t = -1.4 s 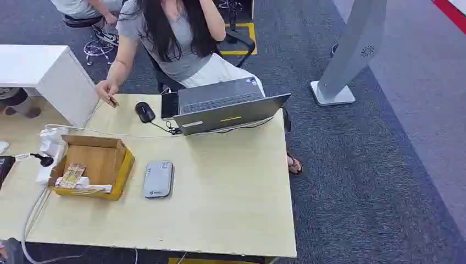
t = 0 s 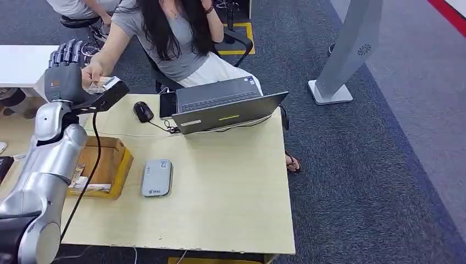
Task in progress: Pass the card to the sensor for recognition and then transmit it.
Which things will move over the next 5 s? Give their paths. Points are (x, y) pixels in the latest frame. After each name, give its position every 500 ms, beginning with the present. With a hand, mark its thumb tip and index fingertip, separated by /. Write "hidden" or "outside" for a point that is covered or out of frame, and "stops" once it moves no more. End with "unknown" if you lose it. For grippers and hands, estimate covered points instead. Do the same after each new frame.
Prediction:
small printed card: (103, 81) (100, 81) (96, 81) (92, 82) (137, 119) (152, 138) (154, 152) (154, 155) (158, 132) (137, 111) (116, 90)
robot hand: (102, 90)/(80, 42) (99, 87)/(82, 51) (96, 84)/(83, 61) (92, 81)/(85, 71) (140, 120)/(137, 111) (153, 139)/(153, 131) (155, 152)/(155, 144) (154, 155)/(154, 147) (158, 133)/(157, 126) (137, 113)/(134, 105) (116, 93)/(111, 84)
human hand on the left: (97, 79)/(93, 83) (100, 85)/(96, 89) (103, 91)/(98, 95) (106, 98)/(100, 101) (125, 105)/(120, 109) (130, 107)/(125, 112) (130, 108)/(125, 112) (131, 109)/(126, 113) (131, 109)/(126, 112) (120, 94)/(117, 99) (109, 80)/(108, 86)
human hand on the right: outside outside outside (234, 39)/(240, 45) (226, 75)/(230, 77) (224, 82)/(228, 84) stops

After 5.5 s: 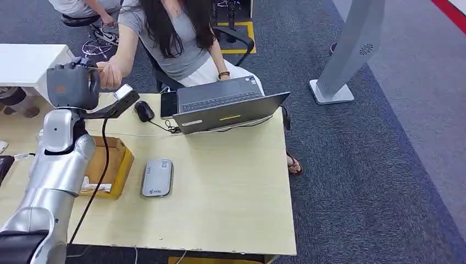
small printed card: (95, 69) (104, 83) (119, 120) (119, 124) stops
robot hand: (95, 72)/(89, 63) (108, 87)/(95, 62) (136, 135)/(114, 89) (132, 195)/(115, 155) (112, 220)/(106, 176) (98, 224)/(93, 178) (87, 214)/(77, 168) (79, 206)/(65, 161) (81, 206)/(68, 163) (82, 204)/(71, 163) (87, 198)/(77, 156)
human hand on the left: (98, 66)/(100, 72) (100, 77)/(103, 83) (118, 106)/(115, 111) (126, 100)/(121, 105) stops

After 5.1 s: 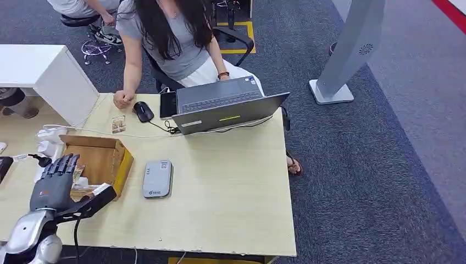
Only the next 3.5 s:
yellow printed card: (73, 174) (73, 174) (76, 172) (80, 160) (85, 149) (75, 107) (65, 66) (57, 33)
robot hand: (88, 197)/(78, 155) (94, 195)/(85, 153) (90, 180)/(87, 171) (89, 165)/(87, 155) (89, 150)/(86, 139) (78, 109)/(75, 97) (67, 69)/(64, 54) (58, 36)/(55, 20)
human hand on the left: (129, 101)/(124, 106) (129, 101)/(124, 106) (129, 101)/(124, 106) (130, 101)/(124, 106) (130, 101)/(125, 106) (113, 83)/(107, 89) (97, 66)/(89, 72) (83, 53)/(75, 58)

